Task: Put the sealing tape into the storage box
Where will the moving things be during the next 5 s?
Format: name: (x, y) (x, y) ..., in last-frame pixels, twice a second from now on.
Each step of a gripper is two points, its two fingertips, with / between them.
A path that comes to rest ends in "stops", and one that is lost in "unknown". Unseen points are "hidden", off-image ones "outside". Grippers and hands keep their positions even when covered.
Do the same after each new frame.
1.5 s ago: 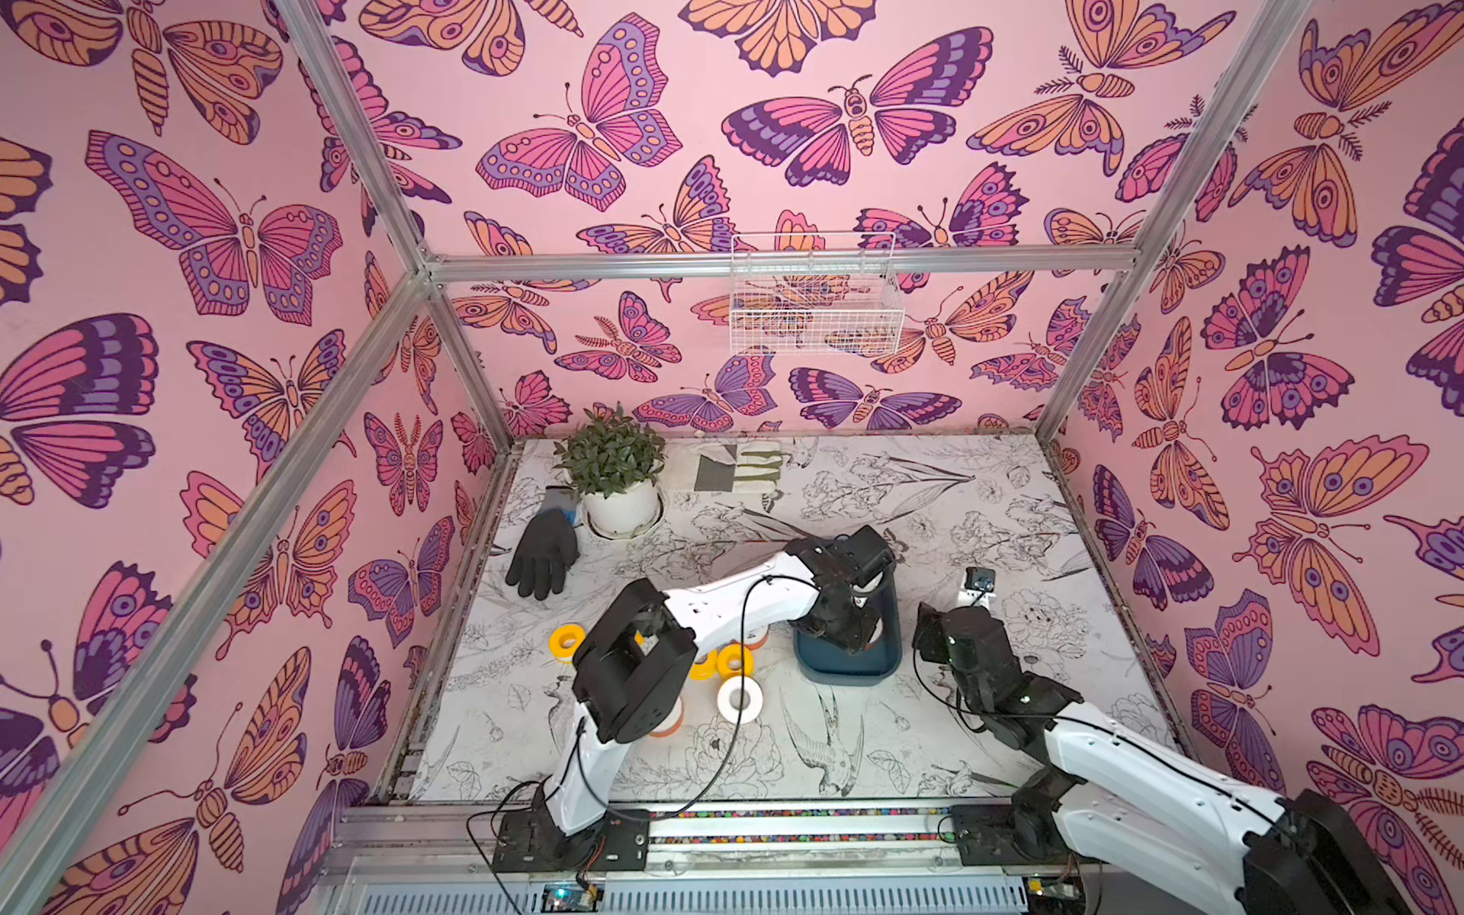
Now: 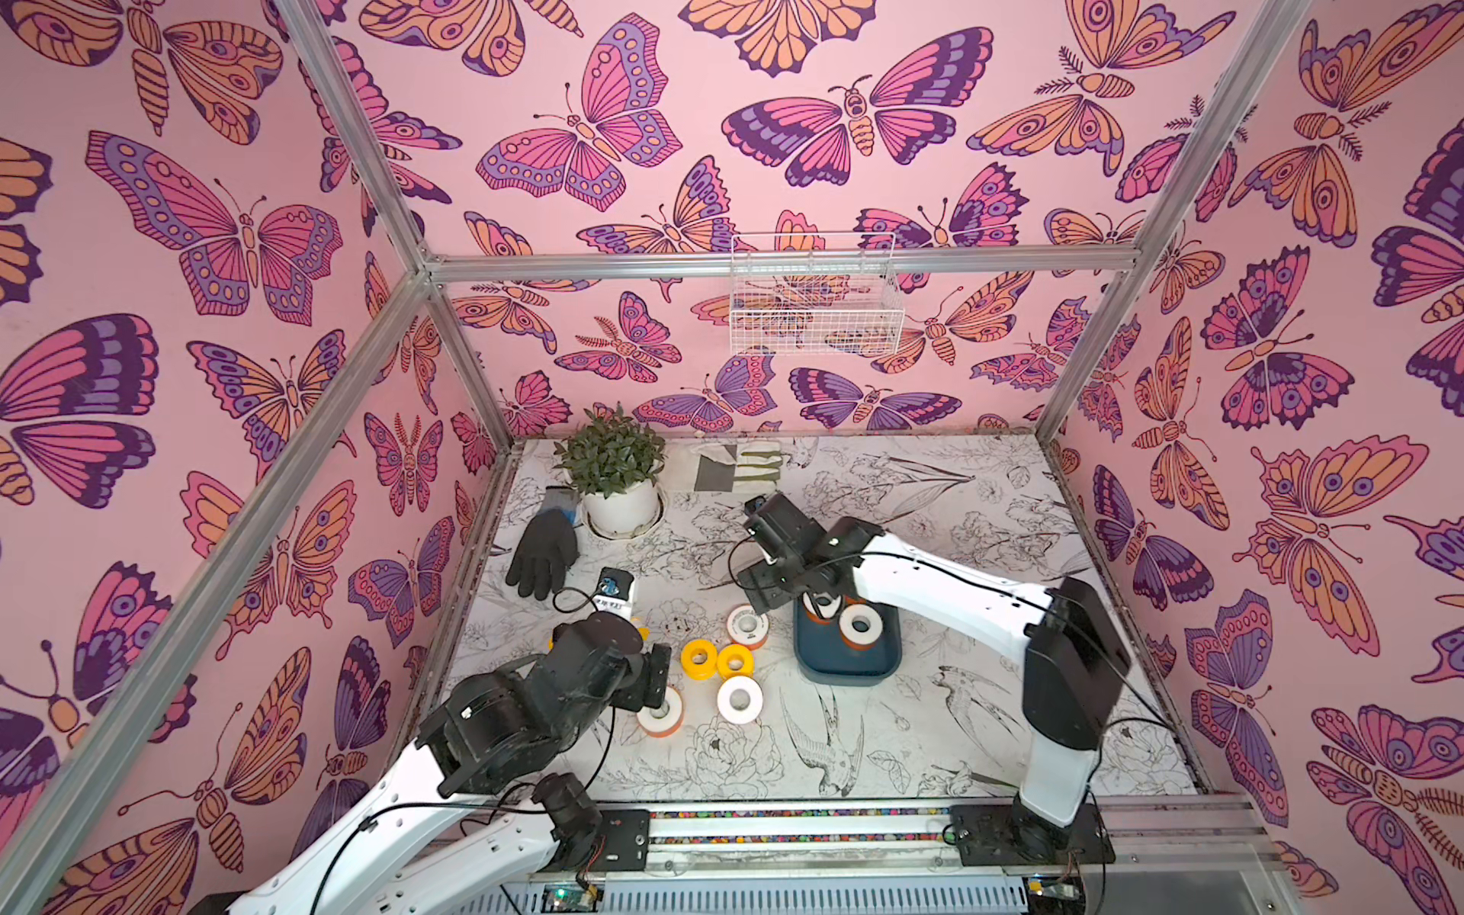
white and orange tape roll: (746, 624) (746, 624) (746, 624) (746, 624) (748, 624) hidden hidden hidden hidden (835, 654) (833, 654)
robot's right gripper: (750, 589)/(796, 565) (720, 615)/(765, 591) (721, 629)/(765, 603) (724, 639)/(764, 614) (728, 639)/(762, 618) (731, 604)/(768, 583) (818, 621)/(857, 604) (808, 649)/(845, 631) (802, 654)/(839, 636) (799, 654)/(842, 634) (813, 651)/(840, 637)

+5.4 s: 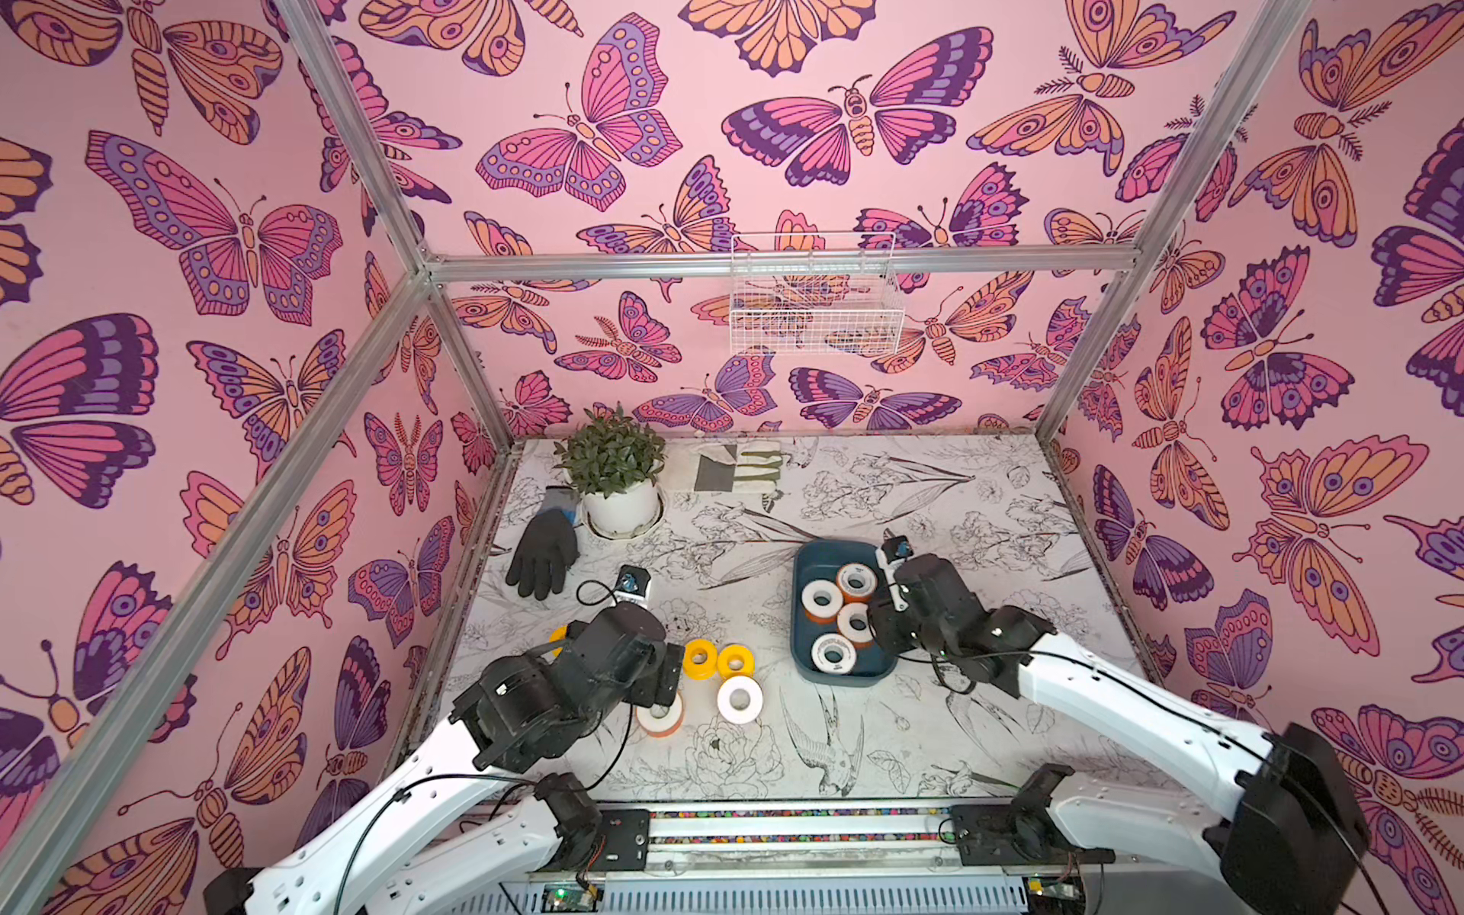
white and orange tape roll: (739, 700) (739, 700) (739, 700) hidden hidden hidden hidden hidden hidden hidden (858, 572)
robot's left gripper: (609, 636)/(674, 652) (619, 641)/(684, 659) (659, 652)/(723, 663) (705, 676)/(766, 691) (713, 684)/(773, 698) (713, 693)/(770, 705) (720, 697)/(763, 707) (723, 687)/(767, 698) (794, 608)/(837, 623) (848, 577)/(888, 590) (847, 574)/(886, 585)
robot's right gripper: (866, 616)/(892, 609) (903, 613)/(942, 610) (913, 608)/(961, 609) stops

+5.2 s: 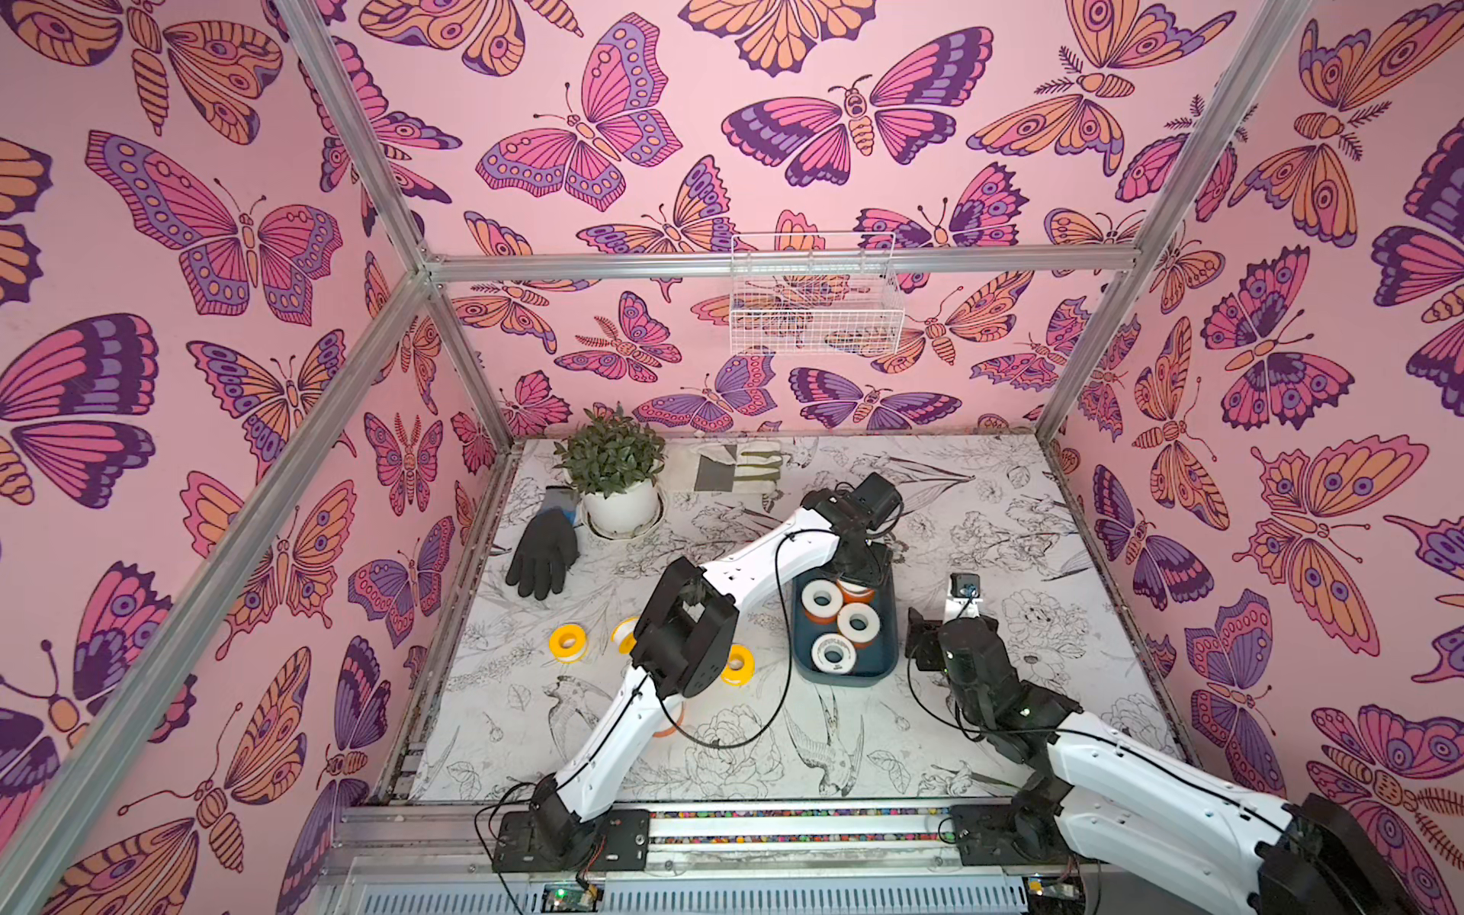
robot's left gripper: (845, 572)/(883, 582) (844, 570)/(887, 581) (845, 571)/(886, 582) (855, 568)/(875, 573) (851, 553)/(883, 563) (840, 567)/(871, 576) (836, 570)/(865, 579) (831, 568)/(863, 579) (830, 556)/(867, 568) (786, 535)/(829, 548) (600, 590)/(659, 597)

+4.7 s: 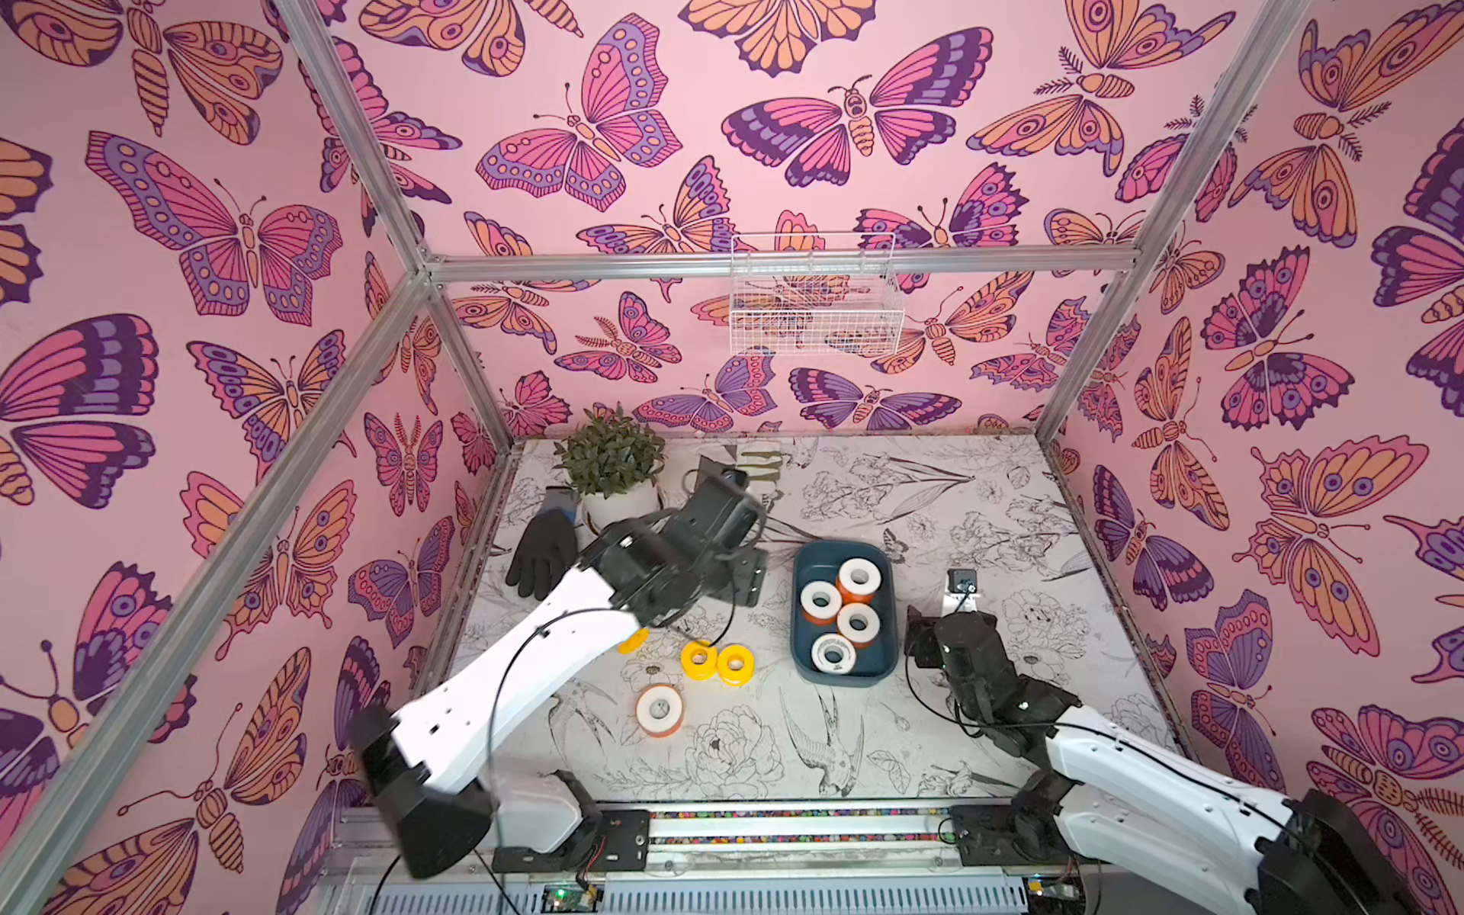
white and orange tape roll: (659, 711) (659, 711) (659, 711) (659, 711) (659, 711) hidden hidden hidden hidden (828, 597) (824, 597)
robot's left gripper: (711, 556)/(760, 571) (560, 617)/(620, 616) (510, 627)/(570, 605) (512, 626)/(571, 603) (517, 624)/(576, 601) stops
robot's right gripper: (909, 609)/(959, 610) (881, 582)/(931, 577) (714, 626)/(755, 596) (652, 711)/(689, 662) (635, 722)/(669, 669) (641, 738)/(672, 684) (649, 732)/(672, 690) (663, 712)/(689, 669) (775, 622)/(810, 597) (808, 608)/(845, 591) (800, 603)/(837, 586)

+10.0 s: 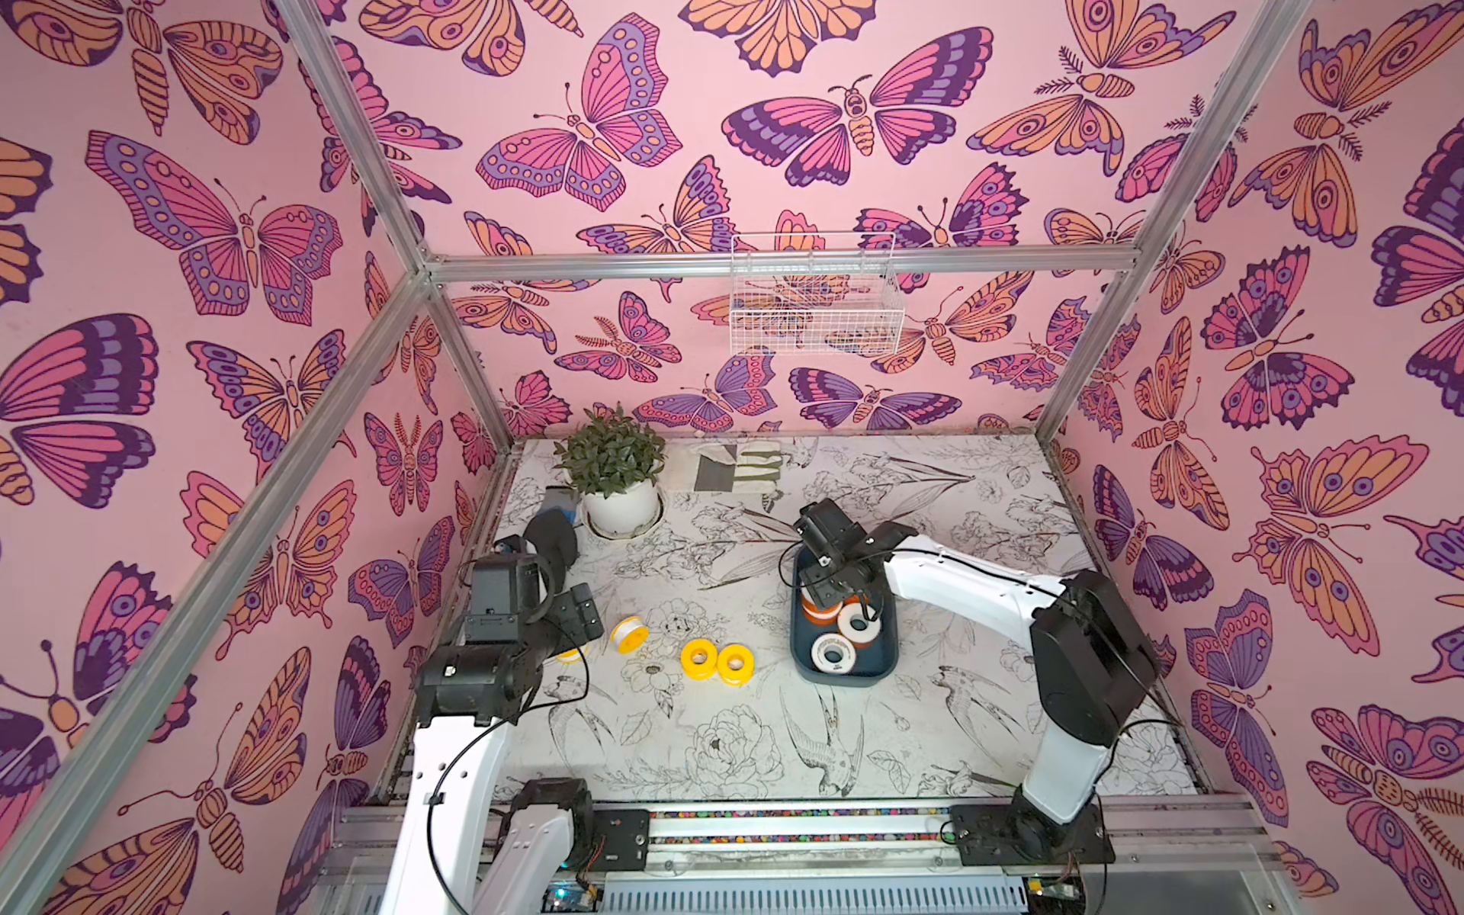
robot's left gripper: (533, 624)/(591, 603) (534, 624)/(592, 603) (535, 623)/(593, 603) (535, 624)/(593, 603) (535, 624)/(593, 603) (535, 624)/(593, 603) (536, 624)/(593, 604) (538, 625)/(596, 604) (584, 622)/(636, 606) (604, 611)/(657, 596) (618, 625)/(667, 610)
robot's right gripper: (817, 587)/(855, 568) (820, 592)/(857, 573) (824, 594)/(861, 574) (829, 592)/(866, 571) (824, 593)/(863, 573) (822, 589)/(861, 568) (821, 589)/(861, 568) (844, 584)/(890, 566) (885, 620)/(934, 608) stops

